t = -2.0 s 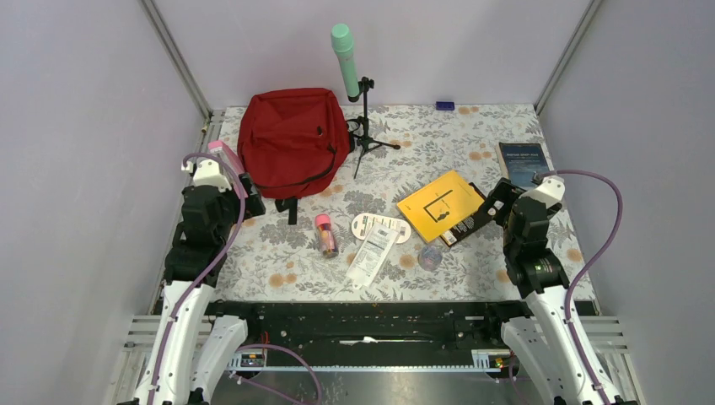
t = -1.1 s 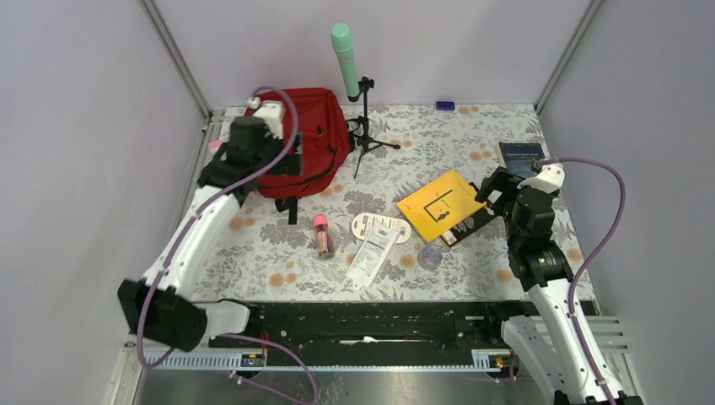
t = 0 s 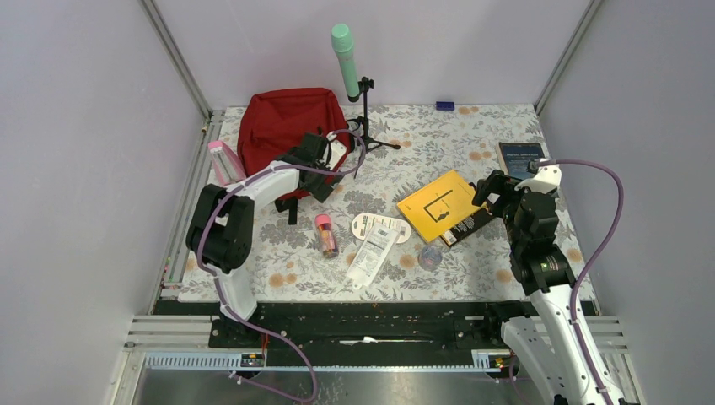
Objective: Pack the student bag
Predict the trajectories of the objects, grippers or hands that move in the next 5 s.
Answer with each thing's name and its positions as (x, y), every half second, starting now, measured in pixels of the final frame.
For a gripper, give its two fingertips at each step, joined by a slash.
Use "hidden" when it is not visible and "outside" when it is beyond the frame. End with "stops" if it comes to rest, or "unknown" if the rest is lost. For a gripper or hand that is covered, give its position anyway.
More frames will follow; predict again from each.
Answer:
red backpack: (293, 142) (293, 142) (297, 143) (302, 145) (309, 158) (319, 180) (340, 192) (352, 204) (343, 224) (338, 233) (338, 233)
robot's left gripper: (298, 176)/(321, 194) (301, 181)/(309, 187) (301, 174)/(301, 174) (302, 170)/(302, 170) (300, 178)/(300, 179) (272, 186)/(272, 186) (299, 199)/(299, 199) (307, 198)/(324, 219) (330, 209)/(344, 240) (351, 201)/(373, 218) (342, 207)/(363, 231)
robot's right gripper: (480, 180)/(514, 189) (479, 181)/(512, 189) (479, 181)/(512, 189) (478, 181)/(512, 189) (478, 181)/(511, 189) (477, 181)/(510, 189) (472, 184)/(505, 191) (465, 187)/(497, 193) (445, 195)/(473, 198) (415, 222)/(438, 221) (396, 234)/(417, 236)

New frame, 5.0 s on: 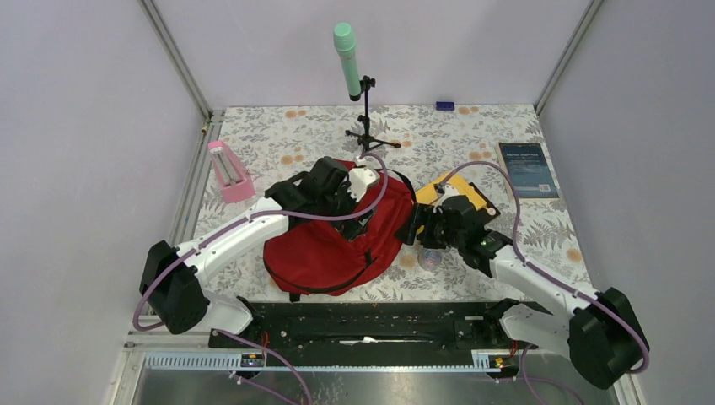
robot's left gripper: (342, 207)/(363, 230) (338, 207)/(356, 234) (344, 205)/(359, 234) (352, 217)/(363, 240) (358, 227)/(358, 227) (358, 211)/(358, 211) stops
robot's right gripper: (395, 234)/(416, 236) (401, 211)/(401, 211) (400, 208)/(400, 208) (399, 208)/(399, 208) (406, 206)/(406, 206) (415, 194)/(437, 192) (405, 211)/(421, 207) (368, 237)/(376, 234) (371, 233)/(380, 230) (374, 231)/(382, 228) (376, 236)/(383, 234)

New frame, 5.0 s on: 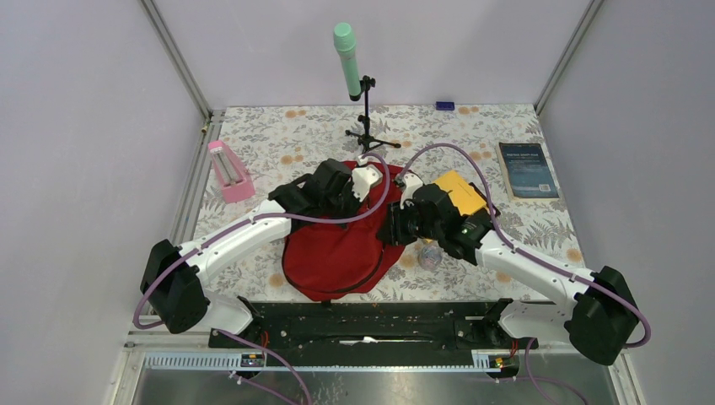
robot's left gripper: (355, 215)/(355, 215) (355, 215)/(355, 215) (356, 214)/(356, 214) (351, 208)/(351, 208) (356, 208)/(356, 208) (356, 206)/(356, 206) (353, 203)/(353, 203) (352, 203)/(352, 203) (324, 182)/(349, 191) (321, 216)/(340, 230) (351, 232)/(364, 250)
robot's right gripper: (376, 236)/(383, 233) (378, 236)/(380, 235) (385, 233)/(385, 233) (389, 235)/(389, 235) (387, 237)/(387, 237) (375, 252)/(375, 252) (351, 268)/(351, 268) (323, 282)/(323, 282) (341, 259)/(341, 259) (362, 243)/(362, 243) (363, 231)/(363, 231)

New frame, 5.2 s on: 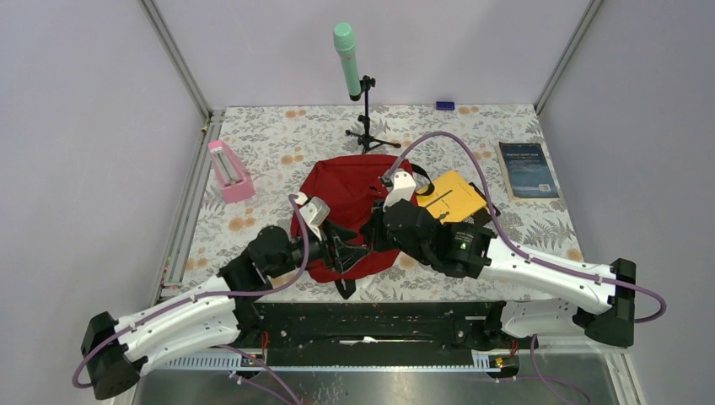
robot's left gripper: (358, 234)/(369, 248) (368, 233)/(374, 238) (370, 237)/(370, 237) (370, 240)/(370, 240) (373, 237)/(373, 237) (375, 237)/(375, 237) (376, 235)/(376, 235) (376, 235)/(376, 235) (375, 233)/(375, 233) (368, 228)/(368, 228) (362, 229)/(362, 229)
robot's right gripper: (361, 228)/(361, 228) (359, 228)/(359, 228) (352, 223)/(376, 219) (398, 216)/(429, 220) (395, 234)/(415, 241) (386, 238)/(404, 246) (386, 242)/(403, 249) (386, 241)/(403, 249) (389, 239)/(389, 239) (401, 219)/(401, 219) (411, 211)/(411, 211)

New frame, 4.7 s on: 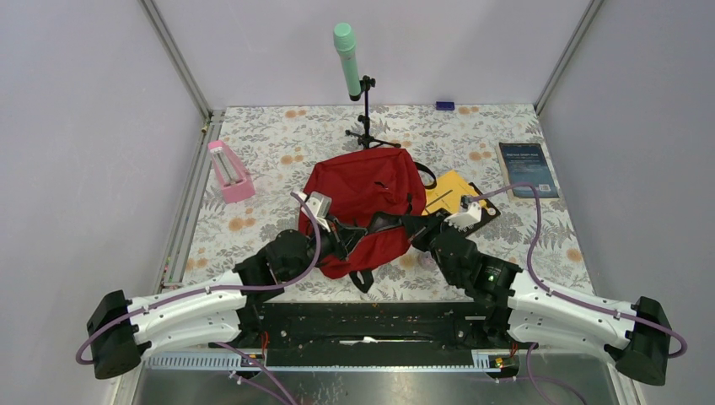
robot's left gripper: (365, 228)/(365, 228) (357, 231)/(357, 231) (347, 235)/(347, 235) (367, 239)/(367, 239) (374, 245)/(374, 245) (373, 246)/(373, 246) (373, 246)/(373, 246) (370, 242)/(370, 242) (367, 228)/(367, 228) (350, 222)/(350, 222) (331, 213)/(331, 213)
robot's right gripper: (405, 215)/(405, 215) (415, 210)/(415, 210) (425, 215)/(425, 215) (426, 213)/(456, 218) (392, 235)/(420, 218) (387, 255)/(406, 233) (374, 257)/(387, 230) (373, 246)/(373, 246) (383, 234)/(383, 234) (386, 230)/(386, 230) (389, 227)/(389, 227)

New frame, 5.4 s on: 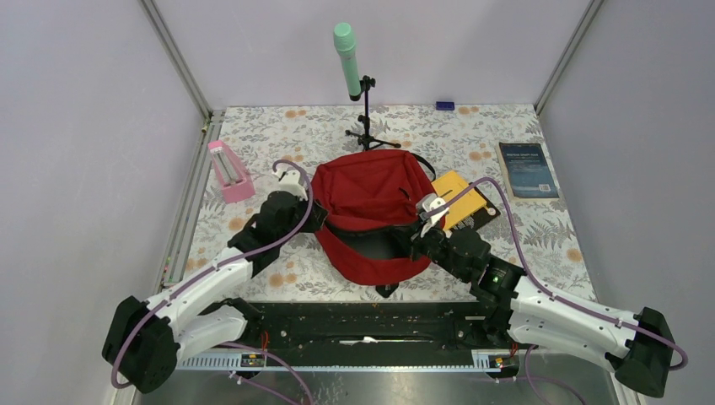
red backpack: (374, 216) (373, 215) (378, 213) (374, 217) (376, 218) (377, 220) (377, 221) (377, 222) (365, 224) (352, 225) (345, 226)
robot's left gripper: (326, 210)/(326, 210) (321, 199)/(321, 199) (324, 188)/(325, 188) (303, 173)/(328, 177) (352, 198)/(368, 227) (370, 199)/(383, 229) (376, 211)/(376, 211) (369, 208)/(369, 208) (367, 207)/(367, 207) (352, 183)/(352, 183) (321, 185)/(321, 185)
robot's right gripper: (390, 228)/(390, 228) (389, 230)/(389, 230) (386, 231)/(386, 231) (384, 219)/(384, 219) (387, 212)/(387, 212) (387, 219)/(387, 219) (391, 210)/(421, 197) (439, 201)/(468, 213) (426, 217)/(429, 219) (405, 185)/(405, 185) (369, 188)/(375, 190)

